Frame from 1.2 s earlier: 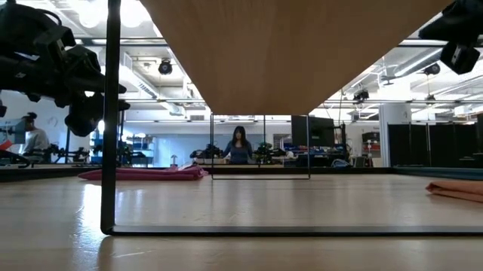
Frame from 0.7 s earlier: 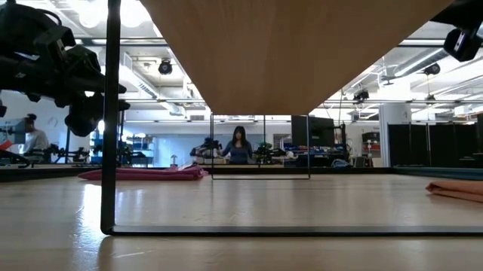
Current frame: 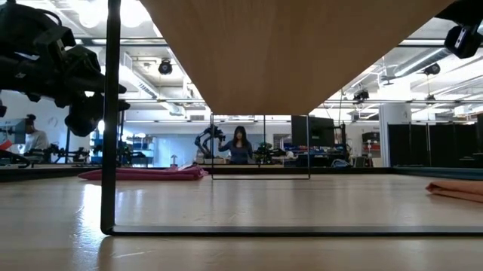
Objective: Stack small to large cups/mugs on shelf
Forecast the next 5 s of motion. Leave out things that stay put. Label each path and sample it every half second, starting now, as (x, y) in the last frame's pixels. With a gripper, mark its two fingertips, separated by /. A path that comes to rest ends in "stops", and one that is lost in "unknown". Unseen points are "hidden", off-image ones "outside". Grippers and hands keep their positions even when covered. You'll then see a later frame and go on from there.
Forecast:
robot's right gripper: (405, 23)/(405, 23) outside (378, 2)/(378, 3) outside (393, 4)/(392, 4) (386, 51)/(385, 51) (386, 57)/(386, 57) stops

